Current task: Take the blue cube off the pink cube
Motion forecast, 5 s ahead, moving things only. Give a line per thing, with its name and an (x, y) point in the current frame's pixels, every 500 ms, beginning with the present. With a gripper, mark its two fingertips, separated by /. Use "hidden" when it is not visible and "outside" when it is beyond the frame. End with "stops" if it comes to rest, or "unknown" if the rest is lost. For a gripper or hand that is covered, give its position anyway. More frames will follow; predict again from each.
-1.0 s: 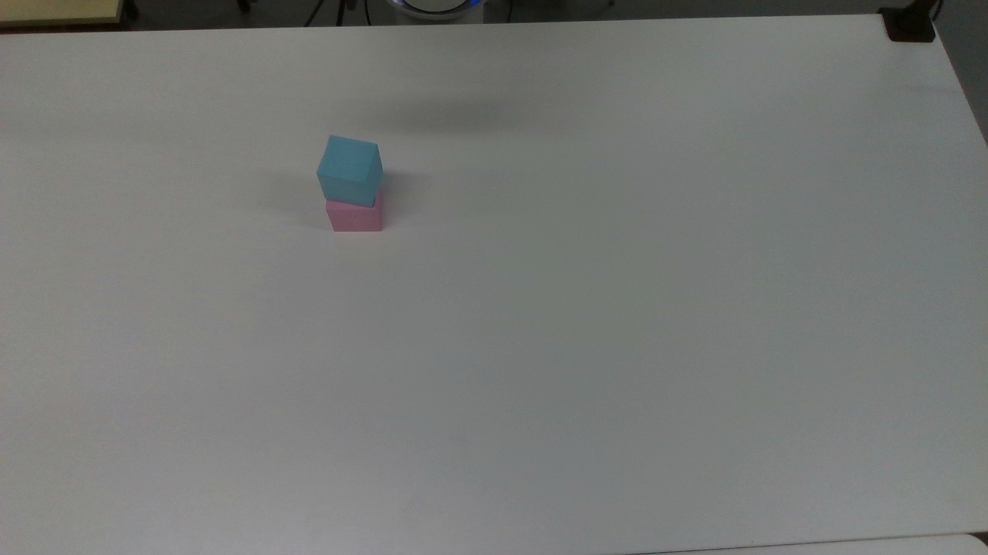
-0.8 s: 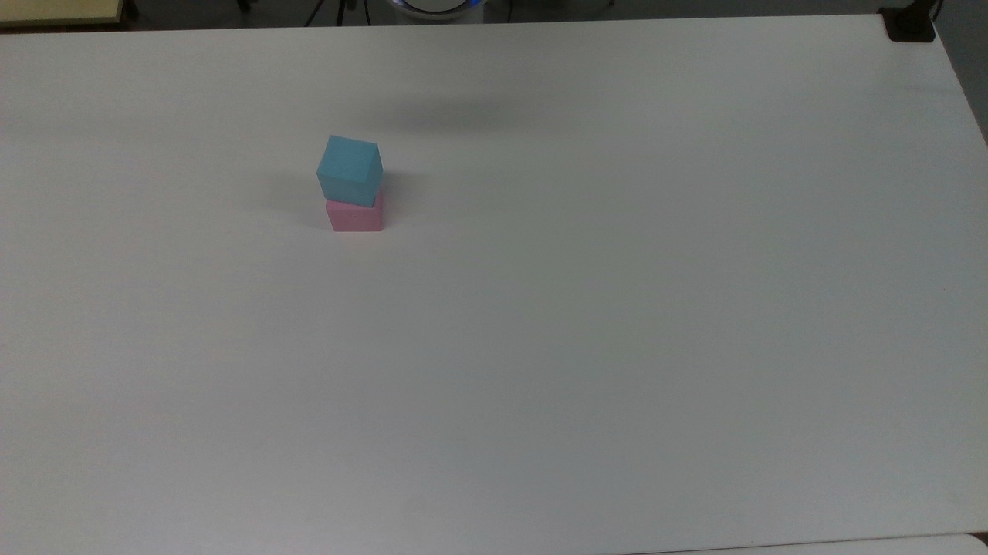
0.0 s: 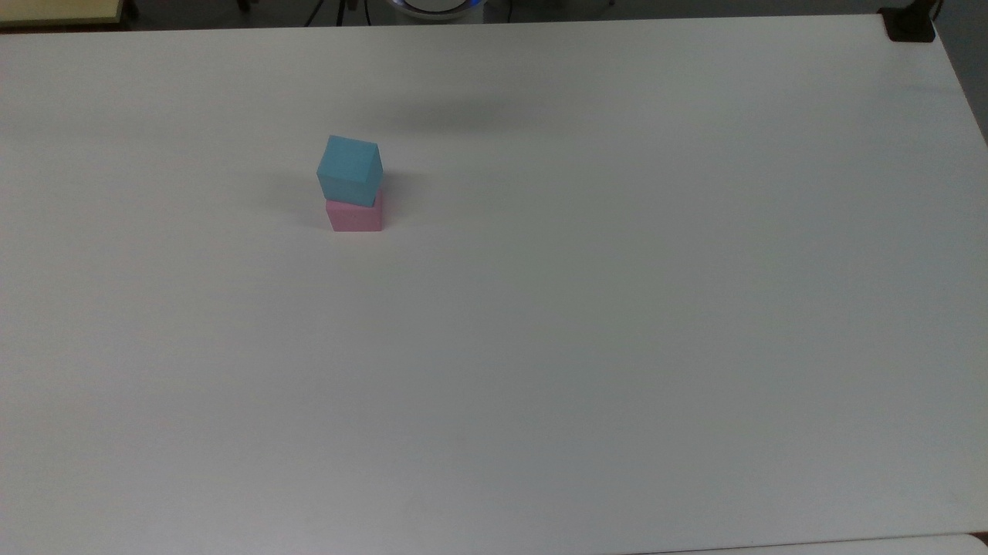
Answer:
blue cube: (350, 170) (350, 170) (350, 170) (350, 170) (350, 170) (350, 170) (351, 171) (322, 164) (225, 134) (201, 194) (191, 200)
gripper: outside/(350, 5) outside/(350, 5) (264, 0)/(354, 4) (268, 29)/(349, 17) (291, 118)/(362, 126) (312, 151)/(380, 163) (325, 167)/(392, 179) (328, 178)/(373, 184) (211, 143)/(258, 141) (181, 207)/(225, 203) (171, 209)/(222, 204)

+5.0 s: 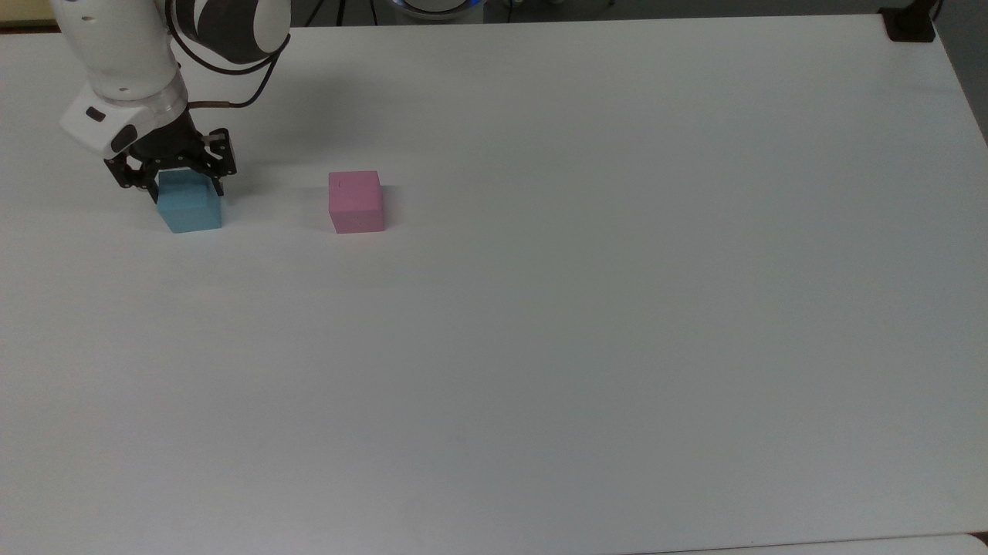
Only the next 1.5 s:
gripper: (168, 208)/(223, 202) (154, 204)/(224, 201) (173, 109)/(243, 126) outside/(321, 2)

